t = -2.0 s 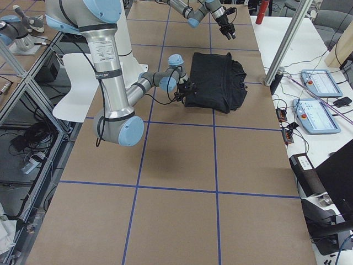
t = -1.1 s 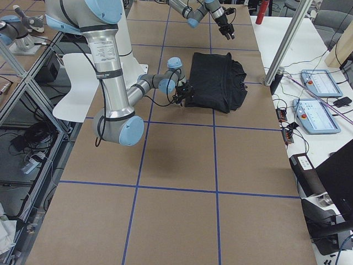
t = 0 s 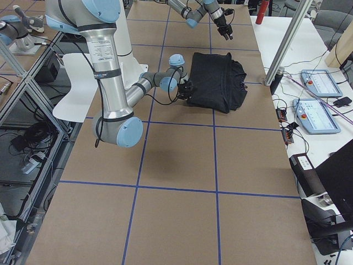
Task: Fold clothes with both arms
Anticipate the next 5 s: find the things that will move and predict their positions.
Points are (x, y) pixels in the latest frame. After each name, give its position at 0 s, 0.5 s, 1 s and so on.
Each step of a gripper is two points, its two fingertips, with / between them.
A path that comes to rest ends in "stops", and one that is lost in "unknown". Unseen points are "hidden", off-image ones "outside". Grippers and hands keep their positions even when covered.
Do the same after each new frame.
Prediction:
black garment: (216, 82) (199, 86) (186, 89) stops
robot's left gripper: (227, 40)/(231, 39) (227, 39)/(231, 38) (220, 37)/(223, 36) (206, 43)/(209, 42) (196, 51)/(199, 51) (193, 55)/(196, 56) stops
robot's right gripper: (188, 101)/(188, 101) (166, 96)/(166, 96) (138, 85)/(136, 86) (150, 82)/(139, 85) (164, 78)/(152, 83) (166, 77)/(153, 82) stops

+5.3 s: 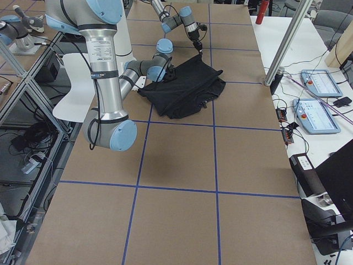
black garment: (185, 88) (197, 86) (201, 86) (206, 87) (209, 87) stops
robot's left gripper: (200, 55)/(201, 55) (224, 54)/(225, 54) (244, 62)/(244, 62) (249, 62)/(250, 62) (240, 53)/(243, 54) (217, 37)/(219, 38) (204, 34)/(205, 35) (202, 35)/(204, 36) stops
robot's right gripper: (169, 78)/(156, 83) (173, 78)/(161, 83) (178, 77)/(165, 83) (180, 78)/(168, 84) (179, 75)/(168, 83) (169, 79)/(165, 88) (170, 82)/(169, 88) (173, 82)/(172, 88) (174, 83)/(173, 89) (174, 85)/(173, 89) (173, 87)/(173, 87)

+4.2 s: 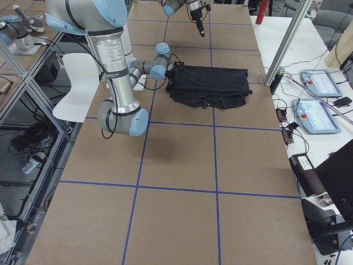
black garment: (209, 87) (209, 87) (209, 87) (207, 88) (204, 90) (201, 92) stops
robot's right gripper: (174, 84)/(174, 89) (174, 86)/(173, 88) (174, 88)/(174, 88) (165, 99)/(165, 99) (164, 99)/(163, 101) (167, 92)/(161, 101) (171, 95)/(162, 103) (171, 98)/(161, 106) (170, 99)/(160, 106) stops

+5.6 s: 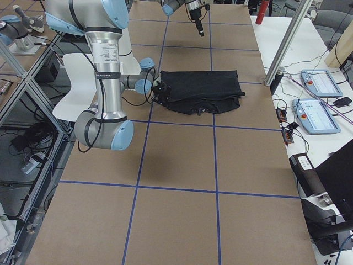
robot's left gripper: (201, 35)/(202, 37) (201, 35)/(202, 37) (197, 38)/(200, 39) (184, 48)/(188, 49) (166, 59)/(171, 60) (160, 65)/(164, 66) (159, 67)/(163, 69) (160, 70)/(163, 72) (161, 72)/(161, 72) (161, 70)/(161, 70) (160, 61)/(160, 61)
robot's right gripper: (167, 102)/(163, 105) (165, 102)/(165, 102) (164, 98)/(164, 99) (163, 98)/(163, 98) (163, 98)/(163, 98) (163, 98)/(163, 98) (163, 98)/(163, 98) (163, 98)/(163, 98) (163, 97)/(163, 98) (163, 96)/(163, 97) (160, 90)/(159, 90)

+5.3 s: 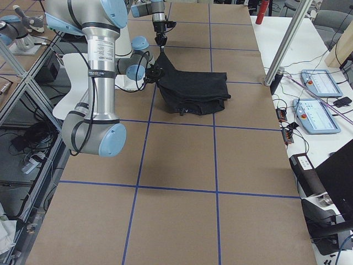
black garment: (191, 89) (198, 90) (204, 91) stops
robot's left gripper: (162, 53)/(162, 53) (186, 48)/(186, 48) (211, 55)/(211, 55) (229, 60)/(233, 61) (230, 55)/(237, 56) (225, 44)/(229, 46) (215, 22)/(214, 26) (208, 4)/(204, 9) outside/(196, 2) outside outside/(194, 1)
robot's right gripper: (158, 84)/(158, 84) (175, 85)/(174, 85) (201, 90)/(201, 91) (230, 89)/(225, 93) (237, 83)/(227, 91) (235, 92)/(227, 101) (226, 117)/(224, 130) (211, 149)/(213, 165) (199, 163)/(203, 181) (199, 163)/(202, 182) (196, 163)/(199, 182)

